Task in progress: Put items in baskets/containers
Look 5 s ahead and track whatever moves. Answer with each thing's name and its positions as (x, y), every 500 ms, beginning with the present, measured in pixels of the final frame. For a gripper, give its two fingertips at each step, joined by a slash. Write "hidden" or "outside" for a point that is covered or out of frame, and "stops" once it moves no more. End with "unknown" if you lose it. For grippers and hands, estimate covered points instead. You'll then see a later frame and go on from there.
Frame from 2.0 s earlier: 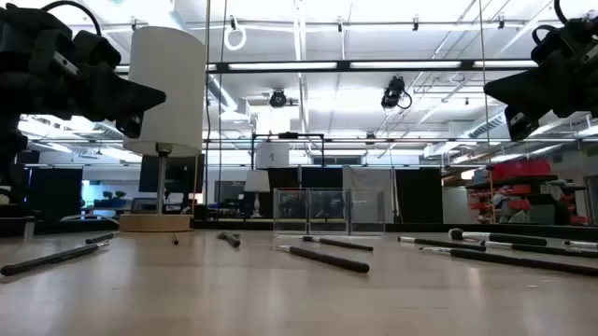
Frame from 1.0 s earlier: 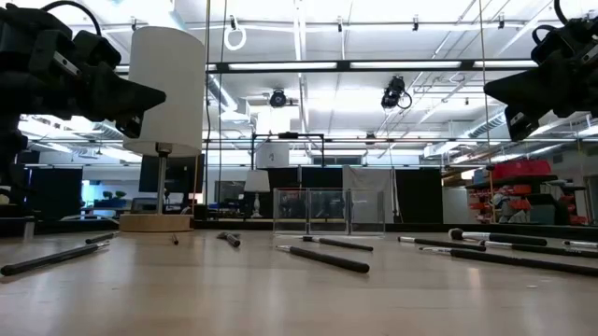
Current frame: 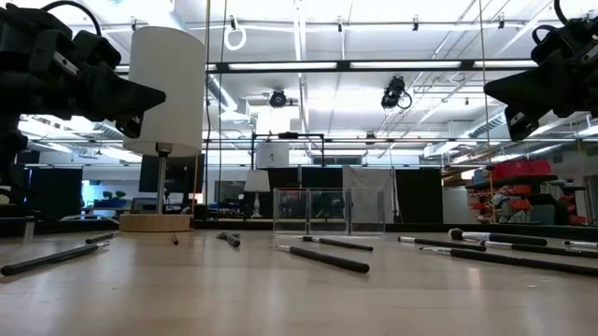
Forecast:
robot's right gripper: (488, 89)/(486, 91) (488, 89)/(486, 91) (493, 28)/(492, 29) (472, 45)/(471, 46) (421, 88)/(421, 89) (355, 89)/(360, 96) (319, 181)/(340, 182) (310, 235)/(332, 233) (318, 267)/(328, 265) (326, 270)/(327, 270) (323, 262)/(324, 262)

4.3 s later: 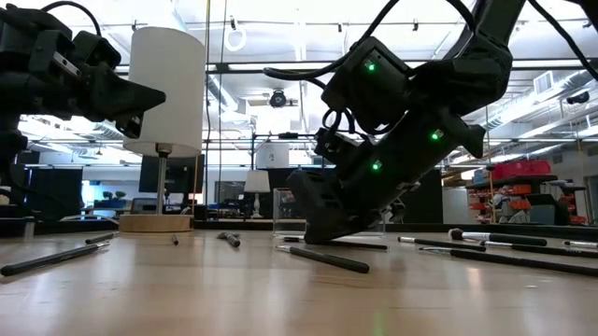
small black makeup brush: (335, 243) (338, 241) (340, 240) (339, 226) (326, 160) (313, 94) (303, 47) (308, 35) (309, 33) (303, 38) (297, 63)
robot's left gripper: (164, 98)/(164, 98) (164, 98)/(164, 98) (164, 98)/(164, 98) (164, 98)/(164, 98) (164, 98)/(164, 98) (151, 44)/(150, 43) (170, 46)/(152, 38) (259, 13)/outside outside outside outside
robot's right gripper: (325, 270)/(328, 269) (326, 266)/(327, 266) (318, 256)/(318, 256) (312, 237)/(313, 237) (320, 193)/(320, 193) (302, 87)/(303, 87) (280, 13)/(280, 13) outside outside outside (319, 81)/(316, 98)

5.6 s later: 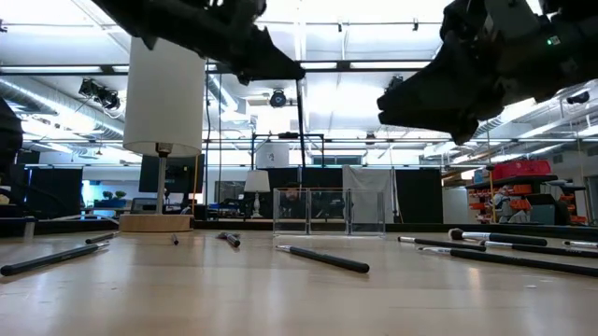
small black makeup brush: (301, 117) (283, 143) (281, 155) (290, 178) (292, 196) (286, 200) stops
robot's left gripper: (302, 74)/(303, 73) (286, 113)/(287, 112) (282, 127)/(282, 127) (290, 157)/(291, 156) (290, 164)/(292, 163) (285, 162)/(292, 157) (281, 104)/(282, 97) (233, 121)/(231, 117) (200, 126)/(197, 121) stops
robot's right gripper: (378, 108)/(380, 121) (366, 122)/(368, 132) (355, 121)/(359, 130) (353, 121)/(357, 130) (353, 121)/(357, 131) (354, 121)/(357, 131) (351, 124)/(356, 133) (351, 125)/(356, 136) (361, 134)/(370, 141) (487, 149)/(493, 165) (472, 259)/(484, 252)

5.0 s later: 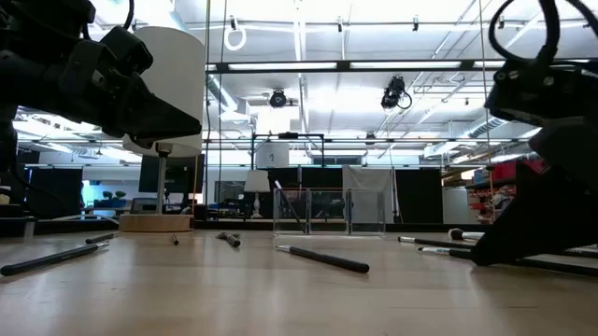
fine-tipped black makeup brush: (516, 262) (516, 262) (517, 261) (515, 259) (461, 207) (409, 157) hidden hidden hidden (316, 74) (315, 109)
robot's left gripper: (201, 128)/(199, 124) (201, 128)/(199, 124) (201, 128)/(199, 125) (201, 129)/(198, 125) (200, 110)/(195, 105) (199, 51)/(187, 44) outside outside outside outside (299, 71)/(299, 70)
robot's right gripper: (472, 259)/(484, 252) (464, 265)/(481, 265) (462, 275)/(470, 272) (471, 277)/(472, 276) (427, 243)/(428, 243) (303, 59)/(304, 60) outside outside outside outside/(297, 4) (334, 69)/(345, 89)

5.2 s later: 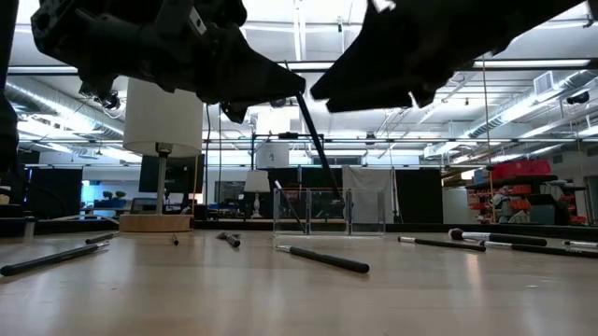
fine-tipped black makeup brush: (314, 133) (311, 133) (314, 133) (329, 131) (348, 141) (360, 171) (367, 188) (369, 192) (368, 195) (368, 201) (367, 205)
robot's left gripper: (302, 86)/(302, 84) (301, 89)/(301, 87) (302, 86)/(301, 83) (272, 112)/(267, 103) (272, 127)/(267, 122) (271, 134)/(267, 129) stops
robot's right gripper: (315, 98)/(329, 109) (300, 118)/(307, 122) (297, 118)/(298, 118) (316, 147)/(317, 147) (341, 113)/(341, 113) (347, 167)/(348, 167) (355, 179)/(356, 179) (358, 185)/(360, 185) (356, 185)/(364, 185) (347, 146)/(355, 148) (339, 106)/(343, 113)

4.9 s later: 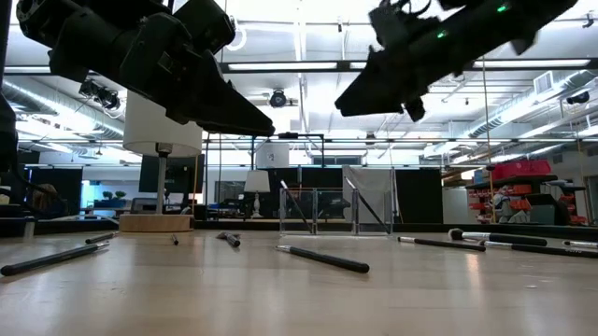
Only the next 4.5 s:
black brush with silver ferrule: (101, 239) (101, 239) (101, 239) (101, 239) (99, 238) (89, 238) (76, 237) stops
robot's left gripper: (273, 131)/(269, 126) (199, 175)/(199, 175) (109, 193)/(120, 196) (85, 220)/(112, 223) (105, 234)/(123, 234) (116, 236)/(118, 236) (120, 236)/(121, 236) (140, 214)/(140, 214) (118, 227)/(120, 224) (110, 214)/(111, 215)
robot's right gripper: (337, 106)/(342, 112) (329, 132)/(332, 138) (314, 156)/(318, 160) (312, 156)/(316, 159) (310, 153)/(314, 156) (308, 149)/(312, 153) stops

